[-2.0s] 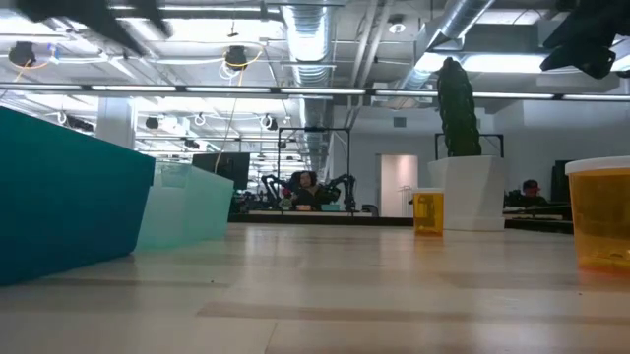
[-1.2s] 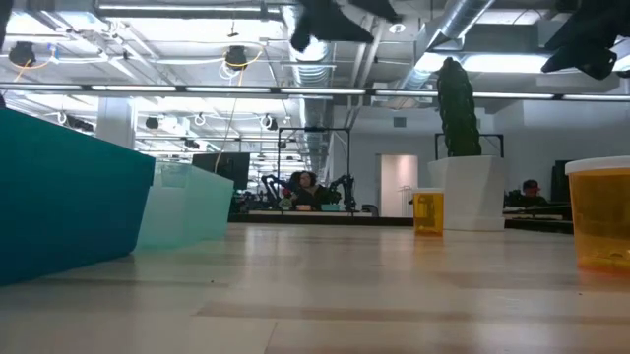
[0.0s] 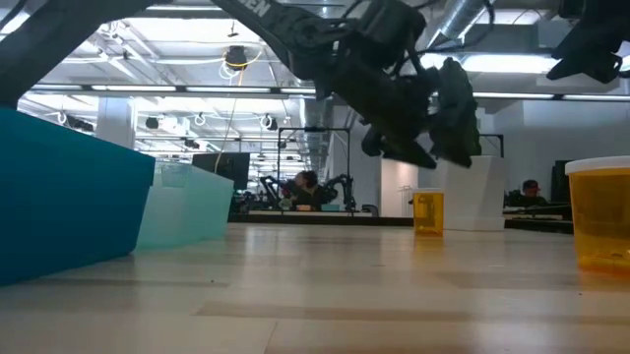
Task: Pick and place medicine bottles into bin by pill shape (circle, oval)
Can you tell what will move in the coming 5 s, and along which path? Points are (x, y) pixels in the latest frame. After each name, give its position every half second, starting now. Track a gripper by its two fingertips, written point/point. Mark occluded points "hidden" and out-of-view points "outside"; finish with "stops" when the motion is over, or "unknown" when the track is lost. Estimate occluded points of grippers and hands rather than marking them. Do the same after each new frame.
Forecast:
amber pill bottle with white cap: (428, 211) (428, 211) (426, 211) (432, 197) (471, 125) (326, 111) (180, 97) (35, 84) (52, 148) hidden hidden
robot's left gripper: (435, 165)/(467, 164) (419, 188)/(450, 191) (417, 195)/(441, 195) (420, 195)/(440, 195) (461, 117)/(490, 105) outside outside (48, 62)/(75, 53) (67, 134)/(93, 131) (58, 165)/(85, 166) (38, 171)/(77, 174)

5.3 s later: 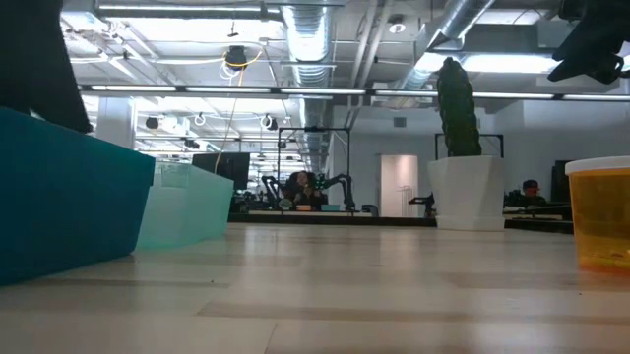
amber pill bottle with white cap: (604, 213) (604, 213) (604, 213) (604, 213) (604, 213) (604, 213) (604, 213) (605, 213) (605, 213) (614, 185) (623, 210)
robot's left gripper: (41, 146)/(84, 139) (109, 45)/(158, 17) (407, 15)/outside (500, 36)/outside (614, 88)/outside (599, 146)/outside (571, 165)/outside (569, 170)/outside (575, 173)/outside (586, 153)/outside (572, 68)/(624, 45)

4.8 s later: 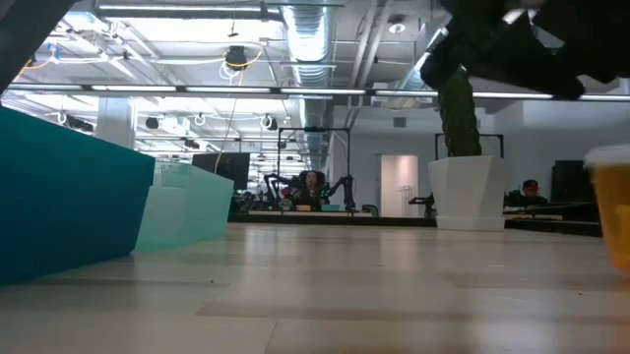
amber pill bottle with white cap: (620, 206) (626, 215) (626, 215) (626, 215) (626, 215) (627, 201) (627, 187) hidden hidden hidden hidden
robot's left gripper: (587, 92)/outside (574, 81)/outside (601, 98)/outside (620, 156)/outside (628, 190)/outside (628, 192)/outside outside (539, 50)/outside outside outside outside

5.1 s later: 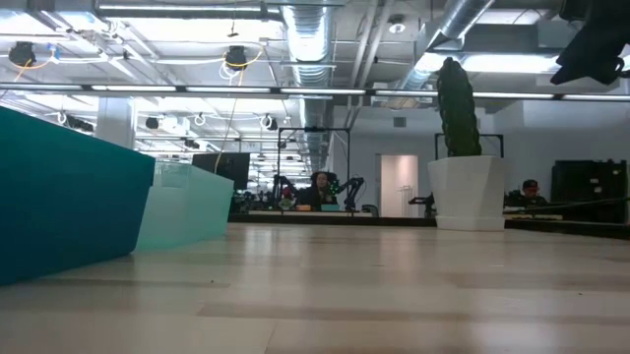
robot's left gripper: outside (22, 14)/outside outside outside outside outside outside outside outside outside outside

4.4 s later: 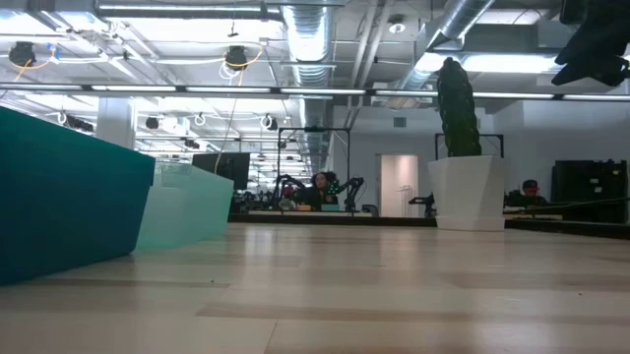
robot's left gripper: outside outside outside outside outside outside (114, 4)/outside (84, 47)/outside outside outside outside
robot's right gripper: (553, 64)/(552, 82) (553, 64)/(552, 82) (553, 65)/(552, 82) (557, 69)/(555, 85) (547, 23)/(537, 46) (540, 6)/(528, 29) outside outside outside/(506, 5) (515, 30)/(500, 52) (510, 71)/(495, 91)

